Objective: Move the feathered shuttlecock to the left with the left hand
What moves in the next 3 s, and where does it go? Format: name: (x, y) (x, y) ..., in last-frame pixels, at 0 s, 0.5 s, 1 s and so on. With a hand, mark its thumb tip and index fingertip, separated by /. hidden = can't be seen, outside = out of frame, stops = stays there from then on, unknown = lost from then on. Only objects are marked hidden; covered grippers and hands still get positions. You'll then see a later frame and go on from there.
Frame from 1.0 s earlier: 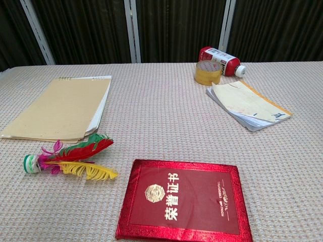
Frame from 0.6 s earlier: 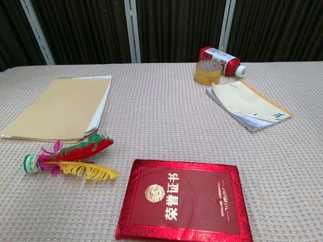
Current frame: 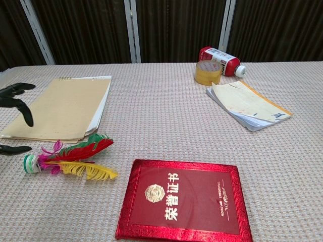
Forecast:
colorful feathered shuttlecock: (70, 159) (70, 159) (70, 159) (55, 154) (24, 148) (7, 156) (7, 156)
left robot hand: (31, 148)/(31, 126) (75, 164)/(77, 141) (93, 165)/(91, 146) (81, 147)/(72, 139) (46, 131)/(29, 134) outside outside

